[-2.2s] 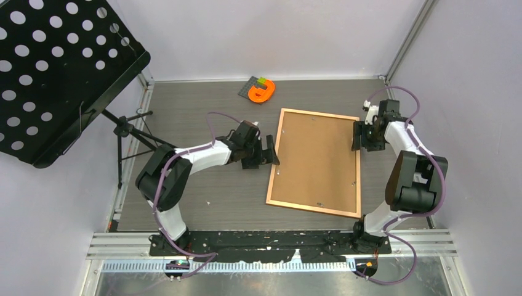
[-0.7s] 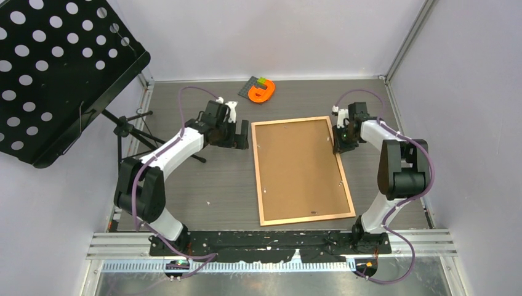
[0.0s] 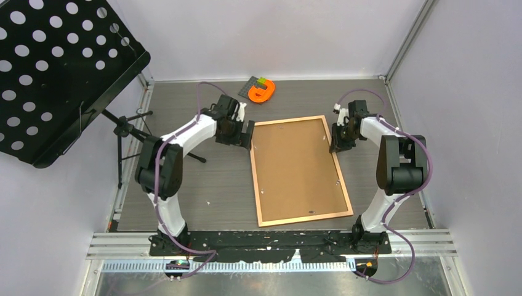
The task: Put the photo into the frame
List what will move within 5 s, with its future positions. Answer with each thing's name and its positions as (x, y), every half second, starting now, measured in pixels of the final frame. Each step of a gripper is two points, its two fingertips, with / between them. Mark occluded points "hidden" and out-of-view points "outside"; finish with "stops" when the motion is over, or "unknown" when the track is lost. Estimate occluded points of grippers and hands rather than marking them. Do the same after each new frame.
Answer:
robot's left gripper: (231, 144)/(250, 148) (236, 141)/(255, 144) (235, 144)/(253, 147) (235, 142)/(253, 144) (235, 141)/(251, 144) (235, 143)/(250, 145) (236, 146)/(249, 148) (240, 150)/(251, 151) stops

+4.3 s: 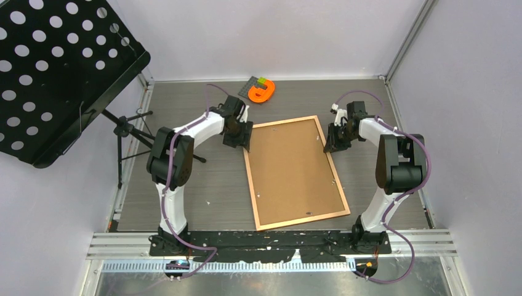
wooden picture frame with brown backing: (291, 171) (292, 165) (292, 159) (293, 156) stops
robot's left gripper: (236, 147)/(249, 148) (236, 147)/(253, 149) (239, 161)/(256, 165) stops
robot's right gripper: (326, 151)/(329, 151) (326, 151)/(329, 152) (331, 143)/(334, 145) (331, 145)/(341, 148) (337, 158)/(350, 157) (336, 173)/(348, 168) (335, 175)/(346, 169) (334, 175)/(346, 169) (335, 174)/(347, 169) (337, 167)/(349, 161) (336, 166)/(349, 160)

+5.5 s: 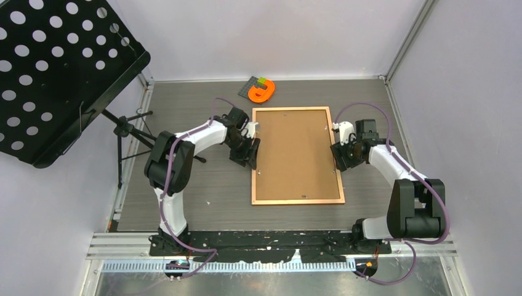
robot's right gripper: (337, 167)/(349, 161) (338, 170)/(349, 163) (338, 172)/(349, 166) (336, 170)/(347, 164) (335, 170)/(346, 164) (333, 170)/(343, 164) (334, 168)/(344, 163) (335, 167)/(345, 162) (334, 168)/(344, 160) (333, 168)/(340, 159) (333, 169)/(339, 159)

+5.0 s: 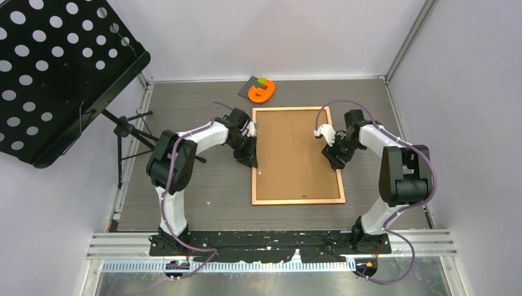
robot's right gripper: (333, 169)/(339, 159) (333, 170)/(338, 158) (333, 171)/(338, 156) (333, 171)/(337, 154) (333, 171)/(338, 154) (330, 152)/(343, 142) (328, 130)/(344, 126) (325, 130)/(338, 129) (326, 129)/(337, 128) stops

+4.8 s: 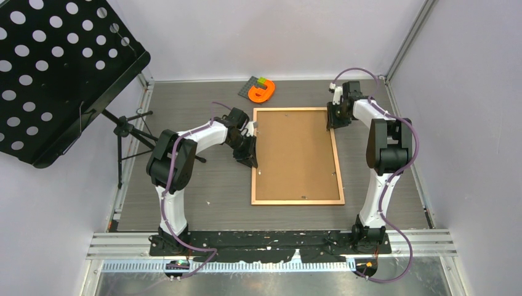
robot's right gripper: (329, 128)/(334, 128) (328, 129)/(336, 127) (329, 125)/(341, 123) (331, 146)/(343, 142) (331, 153)/(342, 150) (333, 153)/(337, 152) stops

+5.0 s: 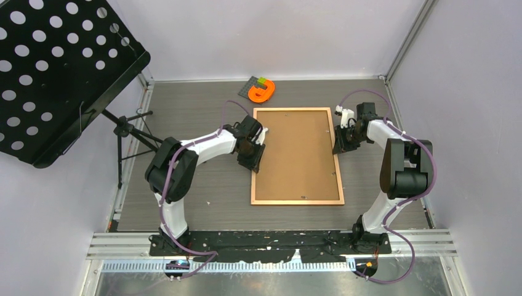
wooden picture frame with brown backing: (294, 155) (294, 155) (294, 154) (294, 154) (294, 154) (294, 154) (294, 154) (294, 154) (295, 158) (297, 162) (291, 170)
robot's left gripper: (253, 169)/(258, 171) (251, 168)/(261, 172) (248, 165)/(262, 171) (239, 152)/(254, 159) (237, 151)/(252, 158) (237, 152)/(251, 158) (238, 152)/(251, 158) (237, 152)/(250, 157) (232, 150)/(246, 155) (226, 148)/(240, 153) (227, 141)/(241, 147)
robot's right gripper: (334, 153)/(337, 152) (334, 153)/(337, 152) (334, 152)/(337, 152) (335, 146)/(336, 146) (333, 143)/(340, 142) (330, 143)/(337, 143) (329, 144)/(335, 143) (329, 144)/(333, 144) (331, 140)/(335, 139) (326, 142)/(328, 139) (314, 143)/(316, 140)

